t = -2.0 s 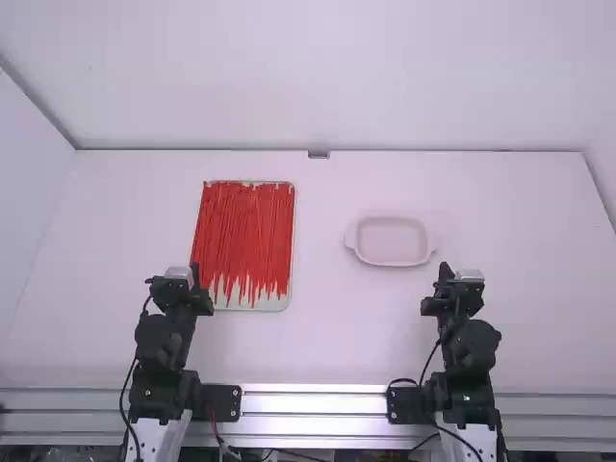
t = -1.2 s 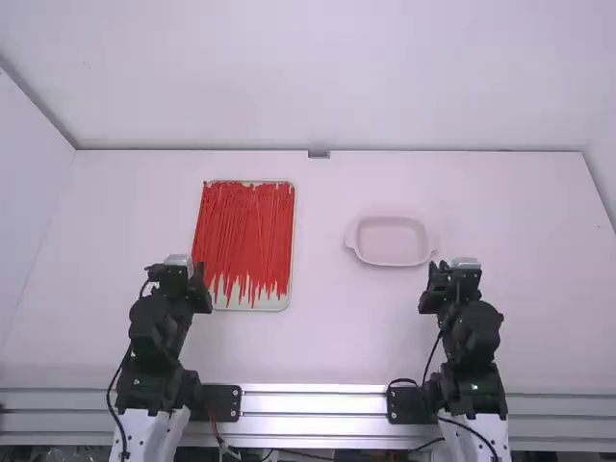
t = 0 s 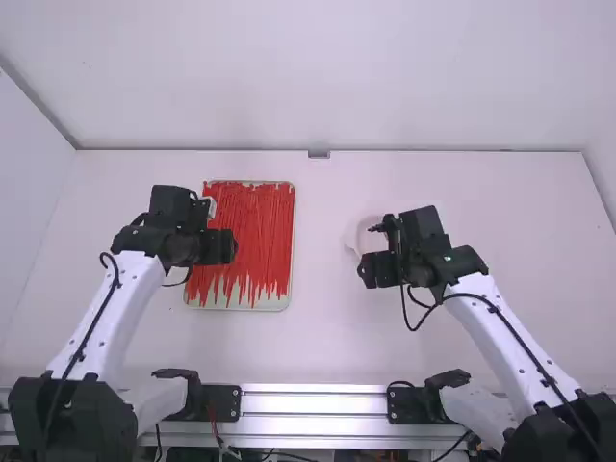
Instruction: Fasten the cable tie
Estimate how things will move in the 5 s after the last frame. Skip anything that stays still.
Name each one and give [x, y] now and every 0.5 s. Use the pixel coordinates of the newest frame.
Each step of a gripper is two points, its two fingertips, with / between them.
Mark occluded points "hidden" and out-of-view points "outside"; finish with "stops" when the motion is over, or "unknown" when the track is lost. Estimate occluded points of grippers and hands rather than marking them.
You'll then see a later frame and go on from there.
robot's left gripper: [204, 250]/[237, 248] [208, 242]/[246, 238] [209, 191]/[247, 187] [223, 175]/[257, 170] [249, 190]/[277, 187] [251, 189]/[265, 186] [251, 186]/[262, 184] [251, 189]/[261, 187] [252, 191]/[260, 190] stops
robot's right gripper: [359, 270]/[391, 264] [340, 276]/[377, 268] [342, 255]/[380, 250] [346, 253]/[384, 249] [347, 255]/[385, 251] stops

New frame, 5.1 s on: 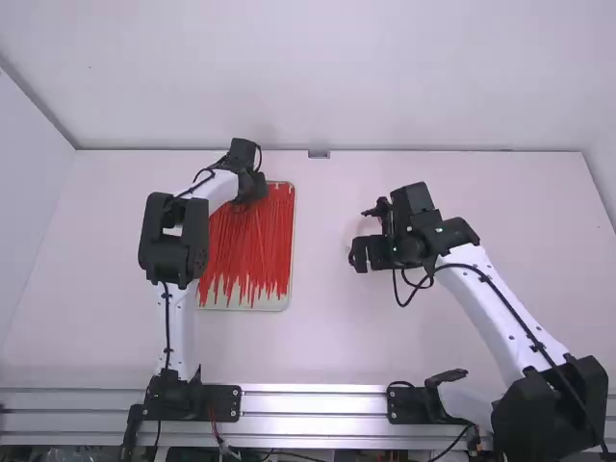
red cable tie: [260, 235] [252, 221] [227, 227] [224, 262] [248, 255] [274, 237] [298, 227] [306, 219] [322, 196] [335, 171] [323, 171]
robot's left gripper: [254, 192]/[255, 192] [242, 160]/[243, 160] [208, 141]/[209, 140] [199, 193]/[200, 193] [234, 186]/[235, 187] [272, 167]/[272, 167] [281, 158]/[282, 158] [284, 155]/[285, 156] [251, 124]/[270, 133] [305, 102]/[309, 142] [321, 121]/[319, 135]
robot's right gripper: [350, 258]/[389, 254] [348, 253]/[385, 248] [336, 223]/[373, 214] [308, 230]/[342, 211] [285, 232]/[316, 206] [278, 216]/[304, 192] [285, 205]/[295, 195] [290, 200]/[290, 200] [319, 183]/[319, 183] [324, 155]/[324, 155] [314, 160]/[314, 160]

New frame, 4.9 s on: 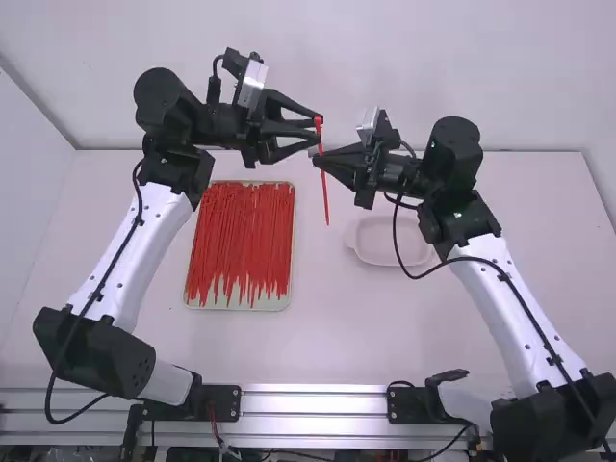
red cable tie: [323, 171] [323, 171] [323, 171] [323, 170] [321, 166] [303, 147] [293, 148] [302, 177] [306, 201] [314, 197] [316, 192]
robot's left gripper: [321, 119]/[319, 137] [321, 123]/[320, 133] [321, 122]/[320, 128] [323, 126]/[322, 131] [323, 124]/[323, 124] [291, 95]/[291, 95] [282, 94]/[282, 94] [294, 122]/[294, 122] [306, 137]/[306, 137] [312, 131]/[312, 131] [312, 128]/[312, 128]
robot's right gripper: [314, 160]/[314, 160] [314, 160]/[314, 160] [314, 160]/[314, 160] [314, 159]/[314, 159] [311, 171]/[319, 147] [316, 191]/[332, 144] [327, 208]/[338, 156] [328, 233]/[324, 181] [321, 243]/[312, 210] [318, 237]/[313, 220] [317, 234]/[315, 228]

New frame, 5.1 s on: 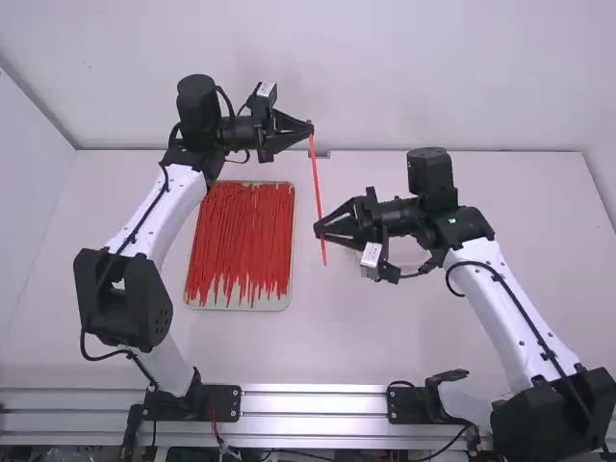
red cable tie: [317, 192] [317, 192] [316, 188] [314, 176] [313, 174] [310, 164] [310, 164] [313, 170] stops
robot's left gripper: [312, 128]/[312, 128] [312, 129]/[312, 129] [312, 131]/[312, 131] [312, 142]/[312, 142] [312, 146]/[312, 146] [304, 134]/[304, 134] [304, 134]/[304, 134] [316, 145]/[316, 145] stops
robot's right gripper: [317, 234]/[315, 229] [316, 231]/[316, 230] [316, 229]/[316, 229] [314, 218]/[314, 218] [313, 210]/[313, 210] [311, 180]/[311, 180] [308, 183]/[308, 183] [307, 187]/[307, 187] [308, 189]/[308, 189] [309, 185]/[309, 185] [312, 181]/[312, 181]

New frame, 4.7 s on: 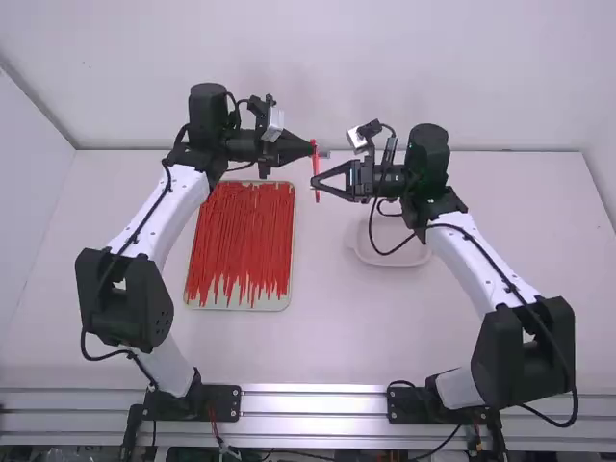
red cable tie: [316, 170] [316, 171] [317, 172] [317, 172] [317, 172] [320, 175] [322, 176] [324, 178] [326, 179] [327, 179] [333, 189]
robot's left gripper: [316, 148]/[316, 148] [318, 150]/[318, 150] [319, 152]/[319, 152] [319, 152]/[319, 152] [319, 151]/[319, 151] [325, 154]/[325, 154] [328, 163]/[328, 163] [327, 165]/[327, 165] [332, 172]/[332, 172] [332, 170]/[332, 170] [338, 179]/[338, 179]
robot's right gripper: [312, 182]/[312, 182] [312, 181]/[312, 181] [312, 181]/[312, 181] [312, 181]/[312, 181] [312, 181]/[312, 181] [314, 179]/[314, 179] [319, 173]/[319, 173] [320, 174]/[320, 174] [323, 172]/[323, 172] [330, 170]/[330, 175] [340, 161]/[340, 169]

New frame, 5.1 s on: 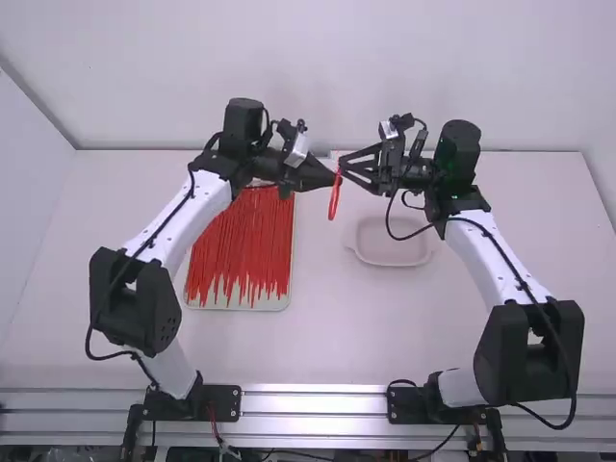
red cable tie: [335, 192] [341, 194] [342, 193] [342, 195] [345, 195] [347, 171] [344, 152] [342, 149] [345, 147] [358, 152] [386, 174]
robot's left gripper: [341, 181]/[341, 181] [348, 183]/[348, 183] [347, 183]/[347, 183] [342, 201]/[342, 201] [338, 221]/[338, 221] [340, 208]/[340, 208] [341, 189]/[341, 189] [342, 186]/[342, 186] [341, 186]/[342, 192] [329, 167]/[340, 193] [303, 186]/[316, 197]
robot's right gripper: [339, 162]/[340, 170] [340, 163]/[340, 163] [340, 160]/[340, 160] [345, 154]/[345, 154] [352, 151]/[352, 151] [358, 146]/[356, 151] [356, 157]/[353, 166] [336, 164]/[335, 169] [334, 167]/[334, 167] [349, 167]/[349, 167] [376, 173]/[376, 173]

